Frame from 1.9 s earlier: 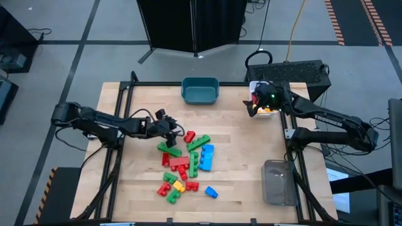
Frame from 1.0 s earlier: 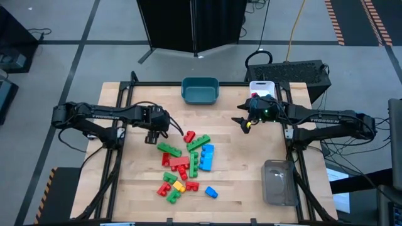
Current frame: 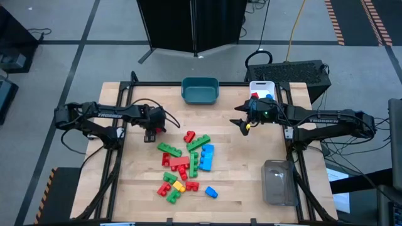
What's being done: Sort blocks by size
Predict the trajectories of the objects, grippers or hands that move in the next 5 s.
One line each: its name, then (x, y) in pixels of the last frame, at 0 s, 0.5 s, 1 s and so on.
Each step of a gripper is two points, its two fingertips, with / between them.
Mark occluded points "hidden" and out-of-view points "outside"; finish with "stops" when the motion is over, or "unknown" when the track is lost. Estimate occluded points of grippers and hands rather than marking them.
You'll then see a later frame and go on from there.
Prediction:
small red block: (158, 129) (169, 128) (182, 130) (191, 134) (200, 136) (205, 137) (207, 137) (208, 123) (209, 109) (207, 98) (204, 90)
robot's left gripper: (156, 124)/(156, 130) (166, 125)/(166, 129) (179, 128)/(180, 132) (187, 137)/(187, 140) (198, 138)/(197, 141) (203, 139)/(202, 142) (204, 138)/(203, 141) (199, 126)/(198, 130) (191, 108)/(191, 113) (188, 112)/(188, 117) (183, 118)/(183, 123)
robot's right gripper: (230, 120)/(234, 110) (216, 135)/(218, 122) (209, 142)/(208, 128) (204, 140)/(202, 126) (204, 142)/(201, 128) (205, 142)/(203, 131) (205, 140)/(204, 135) (205, 131)/(204, 126) (208, 110)/(209, 105) (208, 104)/(209, 100) (202, 91)/(205, 88)

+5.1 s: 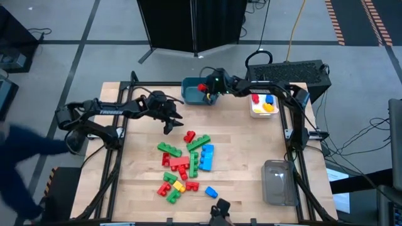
small red block: (203, 88) (207, 90) (232, 91) hidden hidden (256, 99) (256, 100) (256, 105) hidden (256, 106) (256, 106)
robot's left gripper: (182, 118)/(183, 124) (183, 121)/(183, 127) (183, 122)/(184, 128) (184, 126)/(184, 132) (184, 124)/(184, 130) (184, 124)/(184, 131) (184, 133)/(183, 140) (183, 137)/(184, 143) (185, 134)/(186, 141) (188, 144)/(187, 151) (191, 151)/(189, 158)
robot's right gripper: (202, 90)/(204, 86) (207, 93)/(209, 89) (233, 94)/(235, 89) (255, 95)/(257, 91) (261, 104)/(263, 100) (257, 104)/(261, 98) (258, 97)/(263, 93) (248, 106)/(251, 101) (239, 122)/(241, 116) (229, 153)/(228, 146) (221, 166)/(219, 158)

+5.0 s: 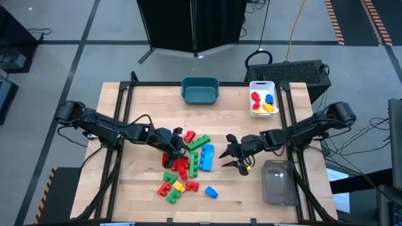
robot's left gripper: (191, 151)/(189, 158) (192, 165)/(190, 173) (196, 177)/(193, 185) (194, 183)/(192, 191) (193, 183)/(191, 191) (193, 182)/(191, 190) stops
robot's right gripper: (221, 166)/(219, 158) (217, 175)/(216, 168) (212, 184)/(212, 176) (206, 194)/(209, 186) (208, 195)/(210, 188) (211, 198)/(212, 192) (213, 187)/(214, 182) (217, 182)/(218, 175) (216, 180)/(222, 169) (218, 177)/(222, 171) (226, 156)/(228, 151)

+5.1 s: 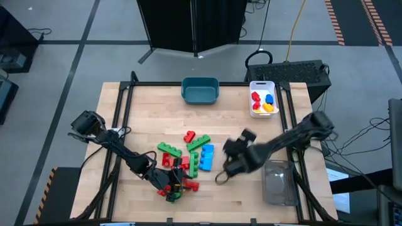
small red block: (166, 159) (166, 159) (166, 159) (166, 159) (166, 159) (166, 159) hidden (154, 154) stops
robot's left gripper: (192, 180)/(191, 188) (191, 177)/(190, 185) (191, 173)/(190, 181) (192, 165)/(192, 173) (192, 169)/(191, 176) (185, 163)/(184, 171) (172, 160)/(172, 167) (159, 158)/(160, 165) (165, 172)/(165, 180) (173, 178)/(172, 186) (175, 178)/(174, 185)
robot's right gripper: (231, 145)/(234, 141) (255, 101)/(259, 98) (258, 96)/(262, 93) (258, 97)/(264, 93) (244, 111)/(248, 106) (219, 147)/(220, 139) (200, 164)/(200, 156) (184, 173)/(183, 165) (180, 185)/(178, 177) (187, 191)/(183, 183) (183, 196)/(179, 184)

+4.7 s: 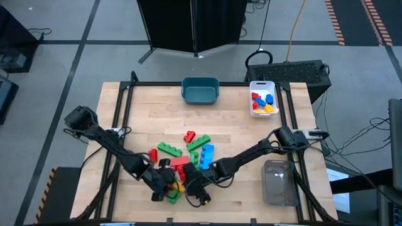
small yellow block: (179, 186) (179, 185) (178, 181) hidden hidden (190, 167) hidden (218, 142) hidden hidden hidden
large blue block: (207, 158) (207, 158) (208, 157) (212, 156) (213, 155) (217, 154) (218, 155) hidden hidden hidden (218, 155)
long green block: (193, 164) (194, 164) (197, 162) (202, 159) (203, 159) stops
small red block: (183, 173) (181, 170) (184, 165) (189, 159) (191, 158) stops
robot's left gripper: (174, 181)/(173, 189) (178, 174)/(178, 181) (178, 173)/(178, 181) (180, 174)/(180, 181) (180, 172)/(180, 179) (180, 172)/(180, 179) (179, 169)/(179, 177) (177, 171)/(178, 178) (175, 163)/(177, 171) (177, 145)/(179, 152) (187, 124)/(189, 131)
robot's right gripper: (186, 193)/(182, 185) (182, 193)/(179, 181) (183, 186)/(181, 174) (190, 180)/(190, 167) (187, 175)/(191, 164) (189, 171)/(192, 164) (193, 170)/(194, 164) (210, 150)/(212, 145) (228, 132)/(231, 128) (248, 116)/(252, 113) (260, 99)/(264, 96)

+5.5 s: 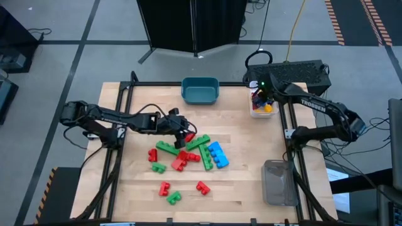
large blue block: (218, 155) (218, 155) (218, 155) (218, 155) (218, 155) (216, 157) (211, 159) (206, 161) (205, 160) (206, 156) (206, 156)
long green block: (206, 157) (206, 157) (206, 157) (206, 157) (206, 157) (205, 157) (201, 161) (197, 166) (192, 169) stops
large red block: (180, 160) (180, 160) (180, 160) (180, 160) (180, 160) (180, 160) (179, 161) (177, 162) (172, 164) stops
small red block: (193, 158) (193, 158) (193, 158) (193, 158) (193, 158) (193, 158) (191, 161) (188, 164) (183, 171) stops
robot's left gripper: (190, 125)/(191, 131) (188, 125)/(190, 132) (187, 125)/(189, 131) (189, 126)/(191, 132) (190, 132)/(191, 139) (192, 133)/(194, 139) stops
robot's right gripper: (261, 95)/(265, 92) (259, 94)/(267, 89) (238, 97)/(243, 91) (225, 131)/(227, 124) (222, 154)/(225, 147) (219, 160)/(221, 154) (215, 155)/(216, 153) (211, 160)/(211, 158) (208, 155)/(208, 155) (210, 153)/(210, 150) (211, 162)/(212, 147)

